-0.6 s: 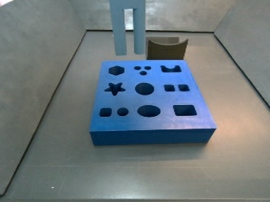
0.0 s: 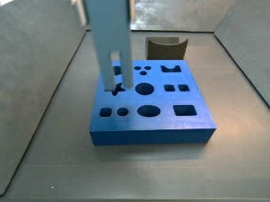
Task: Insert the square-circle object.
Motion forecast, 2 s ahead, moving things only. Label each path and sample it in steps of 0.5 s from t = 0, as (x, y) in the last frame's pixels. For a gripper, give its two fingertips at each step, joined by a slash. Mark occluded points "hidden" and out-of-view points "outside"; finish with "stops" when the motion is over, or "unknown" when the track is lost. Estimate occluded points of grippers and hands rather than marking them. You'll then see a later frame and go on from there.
gray-blue two-pronged square-circle peg: (111, 38) (104, 64) (109, 71) (103, 76) (103, 87)
robot gripper: (85, 26)/(132, 22) (80, 56)/(125, 53) (88, 64)/(130, 61) (82, 69)/(123, 67) (83, 82)/(121, 80)

